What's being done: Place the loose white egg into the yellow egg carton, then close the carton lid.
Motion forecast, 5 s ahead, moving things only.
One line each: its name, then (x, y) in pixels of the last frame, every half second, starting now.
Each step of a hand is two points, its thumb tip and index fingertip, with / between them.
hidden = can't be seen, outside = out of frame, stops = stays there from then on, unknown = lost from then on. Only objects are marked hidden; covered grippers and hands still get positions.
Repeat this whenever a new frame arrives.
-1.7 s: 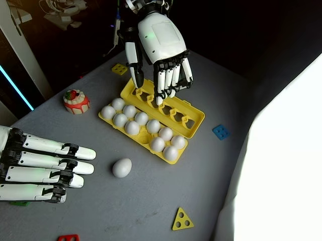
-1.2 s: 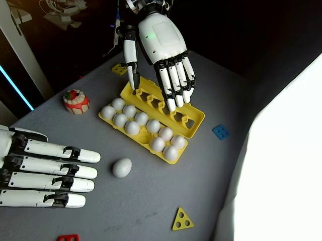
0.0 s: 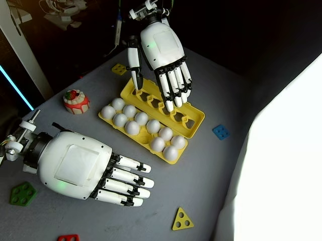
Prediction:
left robot hand: (113, 156)/(151, 170) (115, 156)/(151, 170) (116, 157)/(151, 171) (116, 158)/(150, 173) (117, 159)/(148, 175) (118, 158)/(146, 174) (120, 158)/(144, 174) (123, 154)/(144, 171) (132, 141)/(153, 155) (141, 127)/(163, 139) (145, 121)/(167, 131)
right robot hand: (138, 90)/(170, 111) (136, 90)/(167, 112) (135, 90)/(165, 112) (135, 90)/(166, 112) (135, 90)/(167, 112) (137, 90)/(169, 111) (139, 89)/(171, 111) (140, 89)/(174, 110) (142, 89)/(176, 110) (145, 89)/(178, 109) (146, 89)/(179, 108)

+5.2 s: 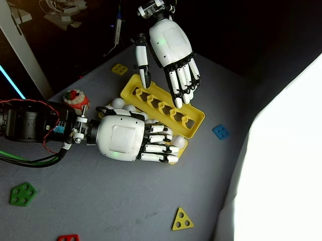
left robot hand: (145, 120)/(167, 130) (144, 118)/(169, 133) (146, 109)/(186, 138) (115, 118)/(157, 161) (72, 129)/(114, 175) (63, 126)/(106, 168) (64, 122)/(107, 162) (65, 120)/(108, 158) stops
right robot hand: (146, 89)/(179, 108) (147, 88)/(180, 108) (152, 87)/(186, 106) (161, 85)/(190, 99) (169, 84)/(191, 94) (171, 87)/(190, 95) (168, 90)/(186, 97) (164, 94)/(180, 100) (160, 95)/(175, 101) (157, 97)/(173, 100) (156, 98)/(172, 101)

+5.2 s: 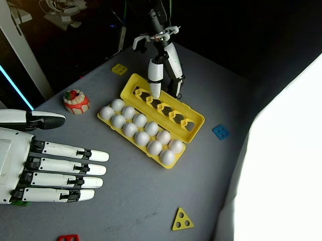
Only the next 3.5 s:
yellow egg carton: (151, 121) (149, 123) (146, 126) (143, 129) stops
right robot hand: (155, 99)/(172, 101) (149, 98)/(169, 105) (130, 97)/(157, 108) (107, 97)/(139, 112) (87, 96)/(121, 116) (82, 98)/(118, 118) (113, 96)/(150, 116) (146, 92)/(184, 109)

